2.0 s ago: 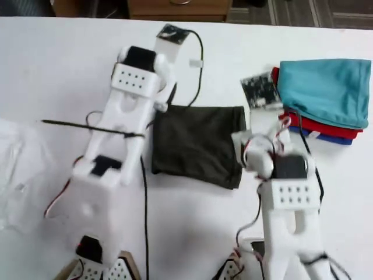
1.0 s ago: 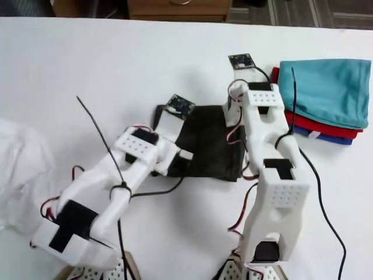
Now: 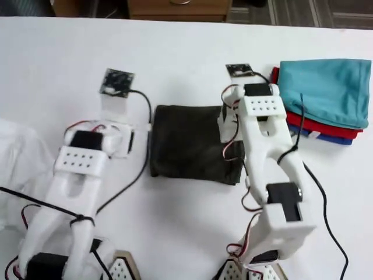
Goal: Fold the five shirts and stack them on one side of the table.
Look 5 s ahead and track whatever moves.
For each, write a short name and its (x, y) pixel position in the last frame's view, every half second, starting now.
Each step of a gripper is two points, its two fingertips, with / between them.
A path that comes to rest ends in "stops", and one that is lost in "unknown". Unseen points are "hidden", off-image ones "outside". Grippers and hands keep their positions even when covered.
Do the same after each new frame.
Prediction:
dark green shirt: (198, 143) (197, 143) (198, 141) (228, 115) (280, 83) (312, 81) (322, 88) (326, 90) stops
left gripper: (118, 154)/(125, 155) (101, 152)/(108, 153) (93, 151)/(100, 151) (92, 150)/(99, 150) (92, 150)/(99, 150) (92, 150)/(99, 150) (93, 153)/(100, 153) stops
right gripper: (241, 132)/(224, 139) (235, 132)/(226, 136) (235, 128)/(230, 130) (256, 106)/(252, 108) (305, 86)/(300, 87) (341, 86)/(336, 86) (352, 94)/(347, 94) (355, 99)/(350, 99) (354, 100)/(347, 100) (350, 100)/(340, 99) (346, 100)/(334, 99)

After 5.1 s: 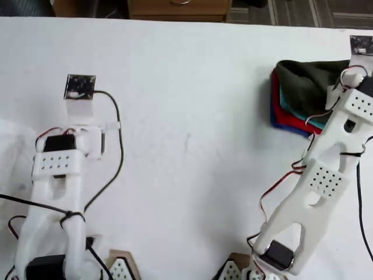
right gripper: (345, 100)/(332, 99) (356, 87)/(349, 82) (357, 80)/(351, 73) (351, 97)/(340, 92) (349, 97)/(338, 92) (348, 92)/(340, 87) (351, 81)/(347, 77) (349, 81)/(345, 77) (358, 70)/(353, 65) (354, 71)/(349, 66) (345, 80)/(339, 75)

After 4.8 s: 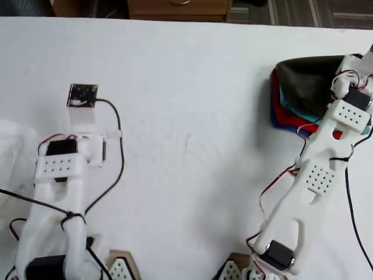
dark green shirt: (326, 89) (326, 90) (326, 90) (325, 91) (323, 93) (323, 94) (325, 95) stops
left gripper: (96, 160)/(103, 160) (96, 160)/(103, 160) (96, 160)/(103, 160) (96, 160)/(103, 160) (96, 158)/(103, 158) (96, 157)/(103, 157) (96, 157)/(103, 157) (96, 157)/(103, 157) (85, 157)/(92, 157) (55, 161)/(63, 162) (26, 166)/(40, 171)
right gripper: (349, 79)/(344, 73) (339, 81)/(331, 76) (329, 83)/(318, 79) (319, 90)/(304, 87) (311, 104)/(293, 104) (332, 96)/(317, 96) (358, 105)/(348, 103) (370, 126)/(363, 121) (369, 118)/(364, 112) (350, 86)/(342, 79) (325, 89)/(316, 85)

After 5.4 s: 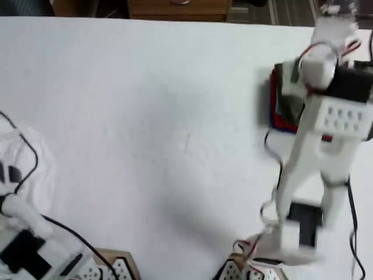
white shirt with black print: (17, 175) (17, 175) (17, 174) (13, 163) (73, 115) (136, 114) (132, 141) (124, 152) (124, 152) (125, 151) (128, 150)
left gripper: (2, 170)/(22, 178) (21, 168)/(46, 175) (23, 169)/(27, 171) (13, 147)/(17, 149) (69, 100)/(74, 101) (121, 112)/(126, 114) (117, 145)/(128, 154) (84, 160)/(100, 171) (37, 171)/(55, 178) (14, 179)/(32, 184) (7, 181)/(24, 186)
right gripper: (304, 92)/(295, 89) (293, 141)/(283, 141) (289, 159)/(280, 159) (279, 159)/(269, 159) (272, 166)/(263, 168) (271, 168)/(261, 169) (258, 161)/(249, 163) (221, 155)/(212, 159) (171, 153)/(161, 158) (155, 145)/(146, 150) (161, 133)/(155, 136)

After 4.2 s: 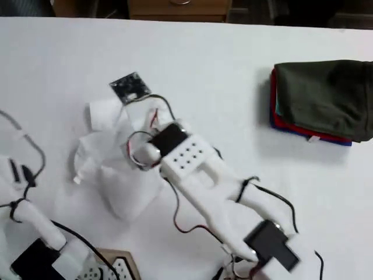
white shirt with black print: (124, 152) (126, 150) (129, 149) (167, 147) (182, 146) (182, 146) (182, 146) (171, 147) (160, 155) (167, 159) (176, 160)
left gripper: (17, 178)/(36, 183) (11, 180)/(29, 185) (5, 182)/(22, 187) (61, 170)/(75, 180) (96, 168)/(109, 180) (104, 170)/(117, 182) (104, 170)/(117, 182) (92, 171)/(96, 174) (80, 188)/(84, 192) (72, 191)/(79, 196) (84, 193)/(91, 199)
right gripper: (151, 152)/(141, 159) (157, 140)/(150, 145) (163, 128)/(159, 131) (227, 124)/(223, 126) (253, 125)/(248, 126) (253, 126)/(248, 128) (253, 126)/(248, 128) (243, 134)/(238, 136) (224, 152)/(220, 155) (244, 158)/(239, 160) (263, 154)/(257, 157)

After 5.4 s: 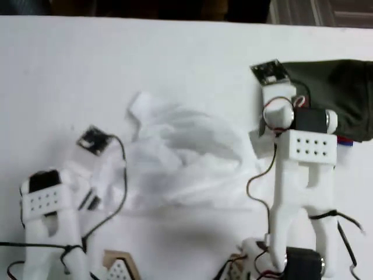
white shirt with black print: (177, 161) (173, 161) (172, 161) (171, 151) (169, 139) (169, 134) (172, 137) (173, 137) (169, 132) (167, 128) (176, 136)
left gripper: (90, 197)/(98, 206) (92, 203)/(101, 212) (96, 205)/(103, 212) (89, 175)/(93, 179) (80, 148)/(84, 151) (76, 139)/(80, 142) (76, 138)/(80, 141) (76, 138)/(80, 141) (76, 138)/(80, 141) (67, 135)/(77, 142) (59, 139)/(78, 152)
right gripper: (265, 146)/(252, 152) (241, 166)/(229, 174) (223, 186)/(212, 195) (218, 188)/(211, 194) (221, 164)/(216, 168) (224, 136)/(217, 141) (216, 157)/(205, 165) (209, 176)/(202, 182) (215, 159)/(209, 163) (229, 148)/(224, 152) (257, 154)/(252, 157)

